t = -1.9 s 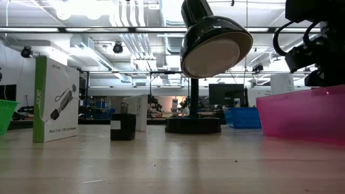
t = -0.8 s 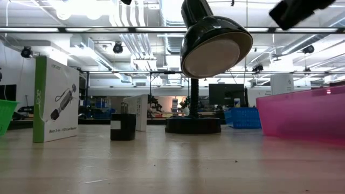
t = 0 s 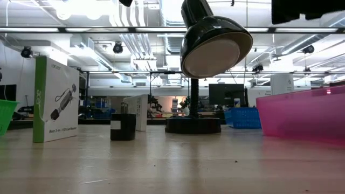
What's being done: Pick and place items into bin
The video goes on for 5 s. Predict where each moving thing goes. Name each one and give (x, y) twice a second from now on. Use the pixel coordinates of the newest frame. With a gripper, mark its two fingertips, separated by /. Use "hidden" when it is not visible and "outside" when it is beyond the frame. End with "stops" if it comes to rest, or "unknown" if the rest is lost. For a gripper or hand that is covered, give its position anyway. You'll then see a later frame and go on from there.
robot's left gripper: outside outside (147, 2)/outside (143, 1)/outside (139, 13)/(139, 3) outside outside (112, 18)/(117, 9) (103, 35)/(112, 29) (94, 34)/(104, 29) (70, 41)/(82, 38)
robot's right gripper: (276, 4)/(272, 6) (274, 14)/(271, 15) (268, 2)/(266, 2) (264, 8)/(262, 8) (265, 8)/(262, 8) (265, 10)/(263, 10) (265, 11)/(263, 11) (265, 15)/(263, 15) (265, 21)/(263, 21) stops

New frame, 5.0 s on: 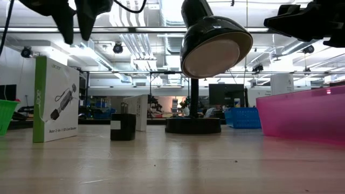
white and green Acer card reader box: (57, 99) (57, 99) (57, 99) (57, 99) (56, 99) (53, 99) (51, 100) (48, 98) (46, 96) (44, 94) (57, 78)
robot's left gripper: (70, 41)/(82, 38) (59, 46)/(68, 43) (47, 50)/(67, 48) (49, 59)/(70, 57) (52, 73)/(73, 72) (48, 82)/(69, 82) (48, 82)/(67, 82) (53, 82)/(61, 82) (52, 81)/(55, 81) (52, 80)/(55, 79) (69, 59)/(71, 58)

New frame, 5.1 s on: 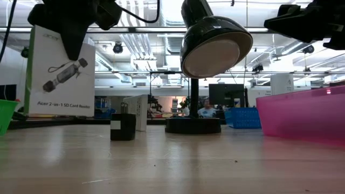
white and green Acer card reader box: (60, 74) (42, 62) (47, 52) (68, 55) (36, 45) (10, 43) (5, 46) (3, 51) (4, 45) hidden hidden
robot's left gripper: (70, 58)/(72, 56) (58, 47)/(59, 45) (63, 36)/(63, 34) (77, 42)/(77, 40) (42, 28)/(41, 26) (1, 19)/outside outside outside outside outside outside

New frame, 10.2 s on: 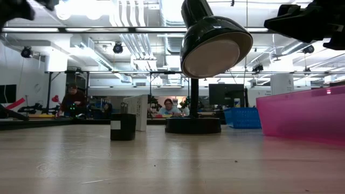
small white box: (135, 113) (135, 113) (135, 113) (135, 113) (135, 113) (135, 113) (135, 113) (135, 113) (136, 113) (137, 113) (97, 83)
robot's left gripper: outside (87, 52)/(86, 52) (117, 65)/(113, 69) (131, 73)/(126, 76) (138, 75)/(131, 78) (142, 92)/(133, 96) (139, 96)/(130, 100) (137, 97)/(127, 101) (137, 97)/(128, 101) (133, 100)/(132, 100) (126, 79)/(125, 79)

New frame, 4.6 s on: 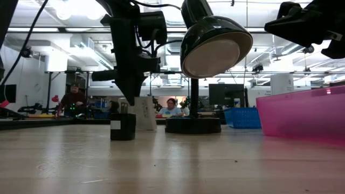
small white box: (137, 113) (86, 75) (35, 38) hidden hidden hidden hidden hidden hidden hidden hidden
robot's left gripper: (132, 99)/(131, 100) (120, 71)/(118, 71) (53, 9)/(50, 8) outside outside outside outside outside outside outside outside

